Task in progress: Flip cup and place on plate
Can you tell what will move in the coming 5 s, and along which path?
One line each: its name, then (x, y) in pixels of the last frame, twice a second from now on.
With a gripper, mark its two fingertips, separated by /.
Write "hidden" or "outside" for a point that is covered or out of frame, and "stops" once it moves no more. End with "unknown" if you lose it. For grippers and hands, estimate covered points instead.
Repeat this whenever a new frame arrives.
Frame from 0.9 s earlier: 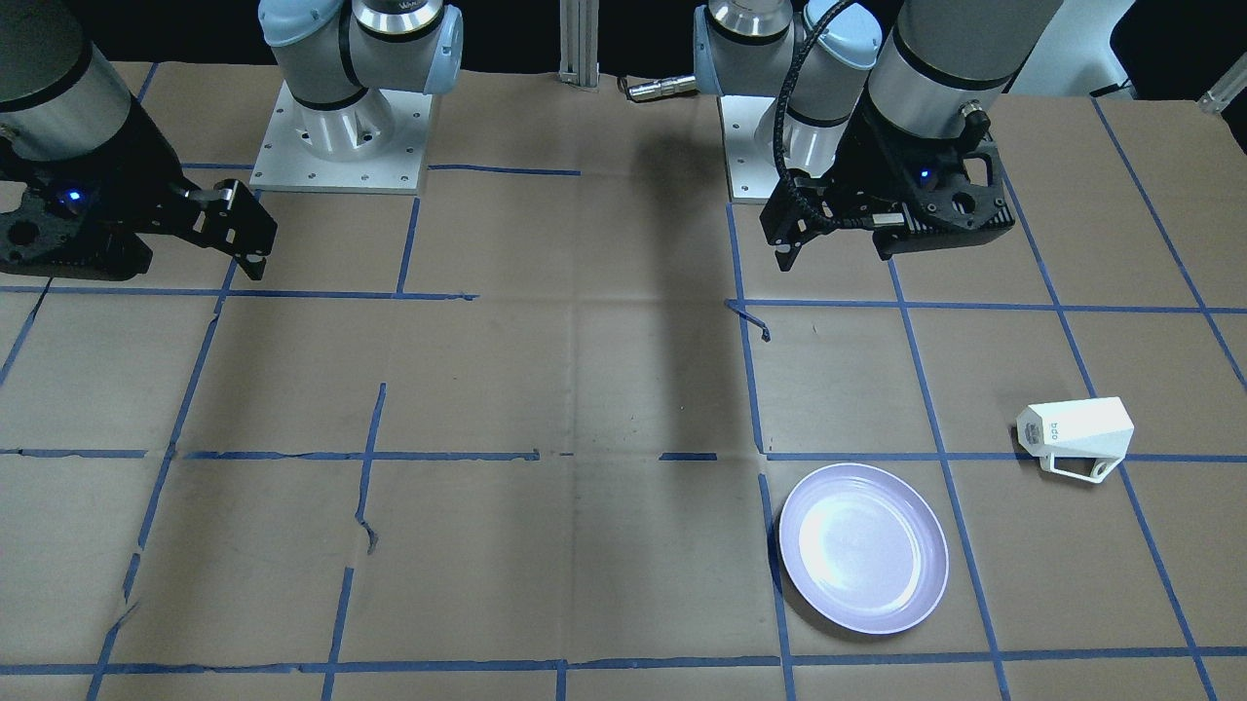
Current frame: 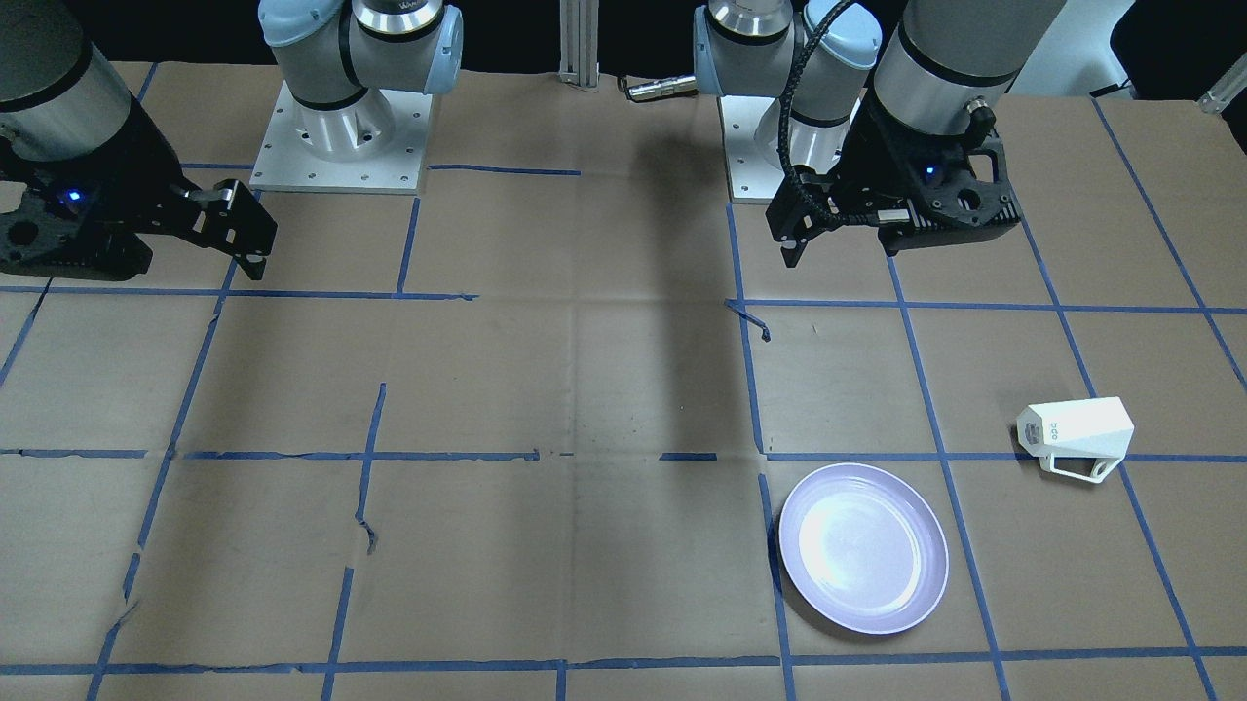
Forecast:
white faceted cup: (1076, 432) (1076, 432) (1076, 432) (1076, 432) (1076, 432) (1076, 432) (1076, 432) (1076, 432) (1088, 425) (1119, 407) (1150, 390)
robot's left gripper: (884, 251)/(793, 261) (1020, 277)/(933, 290) outside/(1190, 314) outside outside/(1245, 342) (1179, 409)/(1179, 386) (1129, 420)/(1141, 393) (1107, 428)/(1125, 401) (1101, 437)/(1118, 415) (1101, 427)/(1105, 421) (1137, 412)/(1138, 411)

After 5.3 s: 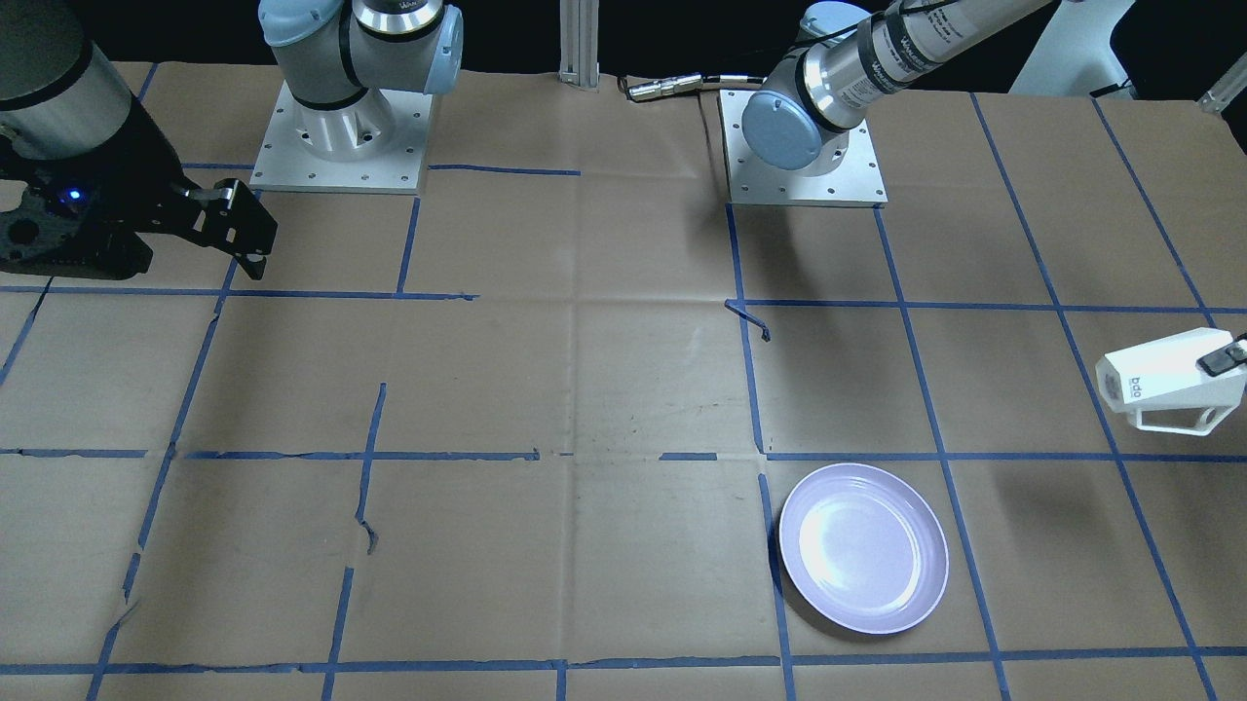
white faceted cup: (1171, 378) (1139, 391) (1107, 404) (1010, 423) (964, 456) (925, 490) (890, 520) stops
robot's left gripper: (1200, 372)/(1202, 371) (1216, 337)/(1216, 336) (1112, 400)/(1109, 400) (946, 425)/(942, 425) (896, 483)/(892, 483) (863, 527)/(859, 528) (868, 528)/(863, 529) (891, 518)/(837, 530) (927, 460)/(845, 476) (891, 356)/(802, 364) (870, 289)/(779, 293)

